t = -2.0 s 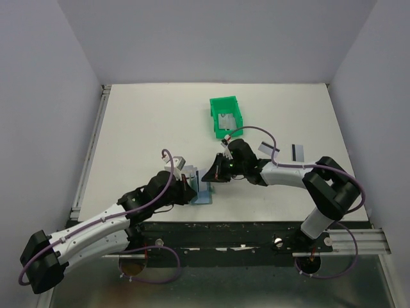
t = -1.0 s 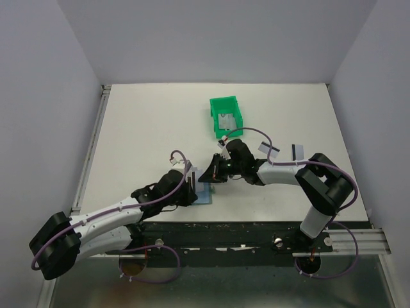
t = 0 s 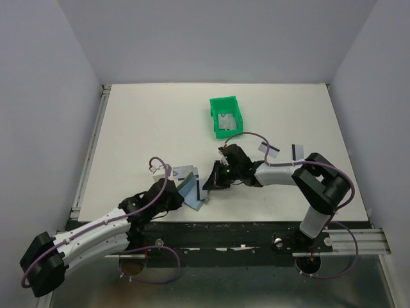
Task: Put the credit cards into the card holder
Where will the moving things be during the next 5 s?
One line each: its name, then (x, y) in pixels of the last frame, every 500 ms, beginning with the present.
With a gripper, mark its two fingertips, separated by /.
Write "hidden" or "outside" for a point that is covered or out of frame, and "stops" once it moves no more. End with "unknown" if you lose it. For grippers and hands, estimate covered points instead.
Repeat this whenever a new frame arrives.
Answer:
gray card with black stripe: (202, 188) (201, 189) (202, 189) (200, 190) (195, 192) (194, 196) (192, 196) (192, 194) (192, 189) (193, 185) (194, 184)
robot's left gripper: (183, 198)/(183, 198) (187, 184)/(187, 184) (176, 180)/(176, 180) (175, 181)/(175, 181) (175, 181)/(175, 181) (175, 181)/(175, 181) (175, 181)/(175, 181) (176, 181)/(176, 181) (176, 181)/(176, 181) (179, 186)/(179, 186) (181, 187)/(181, 187)
robot's right gripper: (204, 188)/(204, 188) (203, 188)/(203, 188) (204, 188)/(204, 188) (204, 188)/(204, 188) (196, 192)/(196, 192) (196, 196)/(196, 196) (195, 196)/(195, 196) (194, 194)/(194, 194) (195, 187)/(195, 187) (197, 183)/(197, 183) (195, 183)/(195, 183)

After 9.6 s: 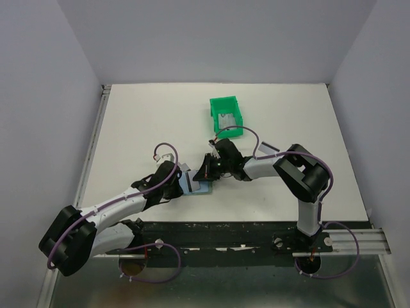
gray card with black stripe: (192, 181) (191, 180) (189, 180) (188, 180) (188, 180) (186, 179) stops
robot's left gripper: (182, 190)/(182, 190) (182, 190)/(182, 190) (182, 190)/(182, 190) (170, 189)/(176, 187) (169, 190)/(172, 189) (173, 187)/(173, 187) (174, 185)/(174, 185) (174, 185)/(174, 185) stops
robot's right gripper: (195, 178)/(195, 178) (194, 178)/(194, 178) (190, 179)/(190, 179) (190, 179)/(190, 179) (190, 179)/(190, 179) (186, 179)/(186, 179) (183, 179)/(191, 180) (193, 180)/(198, 180) (191, 180)/(193, 180) (186, 179)/(188, 179) (192, 176)/(198, 175)

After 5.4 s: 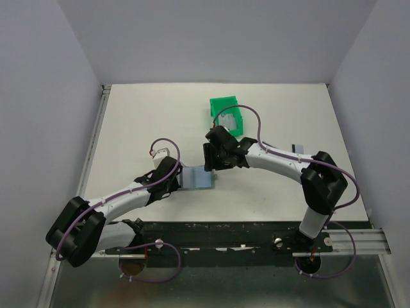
blue-green card holder: (195, 178) (201, 180) (207, 182) (209, 184) (209, 184) (210, 184) (215, 187) stops
gray card with black stripe: (185, 178) (191, 180) (197, 183) (200, 184) (199, 184) (201, 186) (209, 193) stops
robot's left gripper: (176, 183)/(176, 183) (176, 183)/(176, 183) (186, 183)/(186, 183) (183, 188)/(186, 188) (165, 168)/(171, 166) (168, 171)/(171, 171) (192, 190)/(194, 189) (166, 164)/(174, 160) (166, 161)/(172, 159) (168, 160)/(174, 159) (171, 161)/(174, 161)
robot's right gripper: (205, 169)/(218, 168) (215, 176)/(222, 175) (231, 178)/(231, 178) (237, 177)/(247, 176) (241, 175)/(252, 175) (243, 179)/(253, 179) (241, 178)/(252, 178) (242, 179)/(252, 179) stops

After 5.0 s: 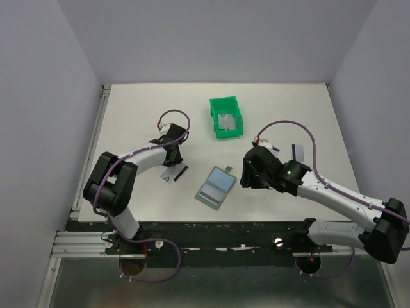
silver printed credit card: (173, 172) (171, 184) (169, 198) (167, 208) (167, 212) (167, 216) (167, 216) (167, 216) (167, 216) (166, 217) (161, 218)
gray card with black stripe: (177, 172) (179, 180) (179, 196) (176, 206) (176, 210) (176, 213) (176, 213) (176, 213) hidden (175, 213) (169, 211)
robot's left gripper: (172, 162)/(175, 162) (177, 174)/(180, 174) (176, 188)/(179, 187) (170, 198)/(174, 197) (171, 202)/(175, 202) (173, 206)/(177, 205) (181, 201)/(182, 201) (190, 210)/(190, 210) (189, 216)/(189, 216) (183, 209)/(183, 209) (172, 193)/(172, 193)

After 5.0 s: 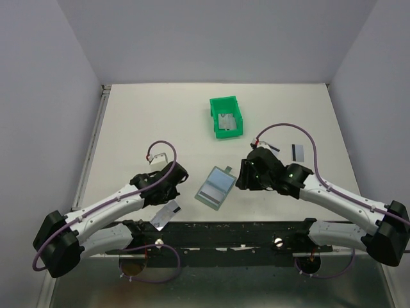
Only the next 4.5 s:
silver printed credit card: (161, 218) (162, 218) (169, 218) (180, 219) (181, 219) (181, 219) (185, 216) (188, 212) (198, 194) (207, 176)
gray card with black stripe: (169, 211) hidden hidden hidden hidden hidden hidden (184, 206) stops
robot's left gripper: (172, 193)/(172, 193) (156, 214)/(161, 212) (159, 219)/(165, 218) (186, 211)/(191, 210) (172, 212)/(178, 210) (170, 217)/(170, 217) (176, 215)/(176, 215) (179, 214)/(179, 214) (171, 211)/(175, 209) (172, 183)/(181, 181)
robot's right gripper: (237, 184)/(247, 184) (232, 185)/(242, 185) (232, 187)/(242, 186) (233, 187)/(243, 186) (207, 208)/(216, 206) (188, 225)/(196, 226) (186, 224)/(192, 225) (187, 223)/(189, 223) (192, 218)/(192, 218) (207, 188)/(207, 188)

